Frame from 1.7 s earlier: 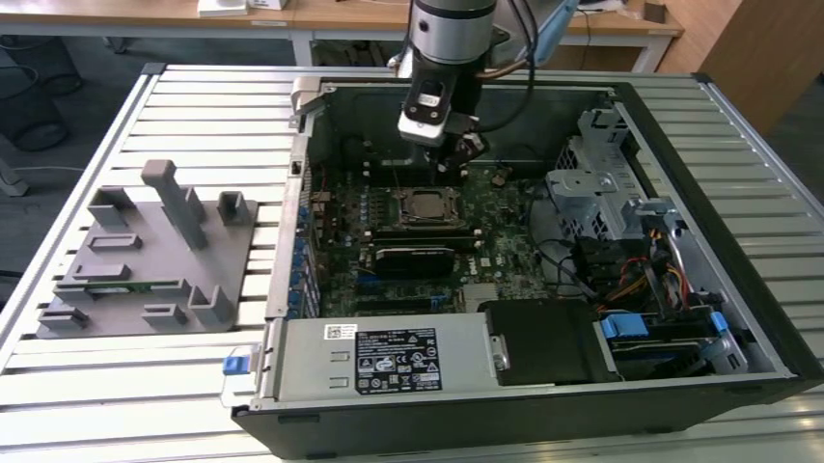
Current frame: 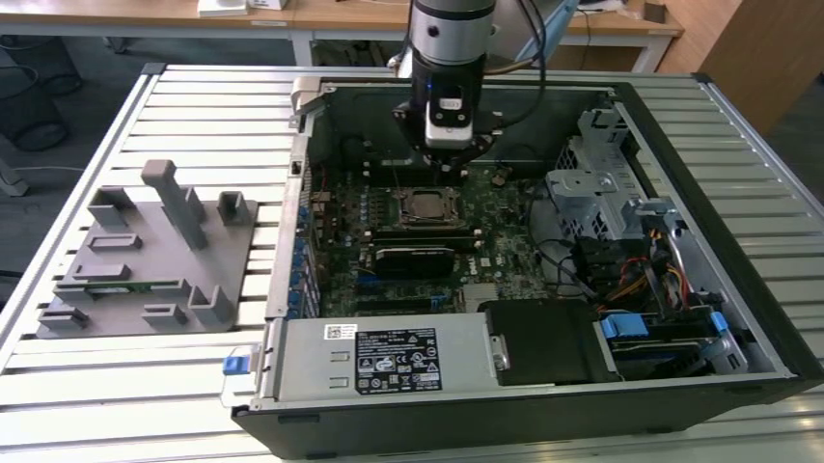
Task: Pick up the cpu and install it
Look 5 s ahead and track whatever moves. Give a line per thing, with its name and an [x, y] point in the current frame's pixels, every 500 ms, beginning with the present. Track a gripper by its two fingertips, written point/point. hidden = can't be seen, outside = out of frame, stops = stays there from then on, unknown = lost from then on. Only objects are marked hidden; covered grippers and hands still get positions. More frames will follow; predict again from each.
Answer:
gripper: [436, 186]/[436, 186] [437, 186]/[436, 186] [437, 186]/[436, 186] [437, 186]/[436, 186] [437, 187]/[436, 187] [431, 188]/[430, 188] [427, 187]/[426, 187] [426, 188]/[426, 188] [420, 188]/[419, 188] [406, 188]/[405, 188] [398, 189]/[397, 189]

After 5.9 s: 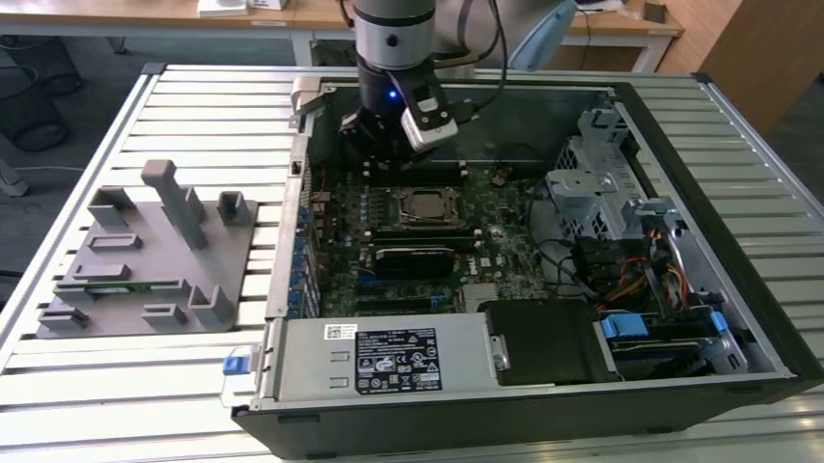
metal CPU socket lever: [395, 176] [395, 176] [395, 176] [395, 176] [395, 176] [395, 176] [397, 175] [399, 174] [406, 175] [415, 176] [415, 176]
gripper: [394, 187]/[393, 187] [389, 185]/[389, 185] [385, 182]/[385, 182] [382, 178]/[382, 178] [380, 174]/[380, 174] [380, 171]/[380, 171] [386, 171]/[385, 171] [388, 171]/[388, 171] [394, 171]/[393, 171] [398, 172]/[398, 171] [401, 172]/[400, 172]

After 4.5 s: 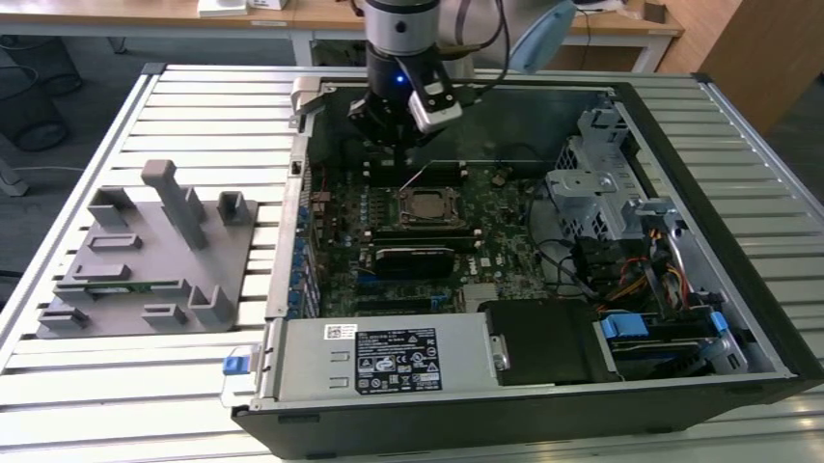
gripper: [398, 172]/[398, 171] [401, 172]/[400, 172] [406, 172]/[406, 172] [407, 172]/[406, 172] [407, 173]/[407, 173] [411, 172]/[411, 172] [414, 171]/[414, 171] [414, 172]/[414, 172] [419, 172]/[419, 172] [421, 174]/[421, 174] [426, 175]/[425, 175]

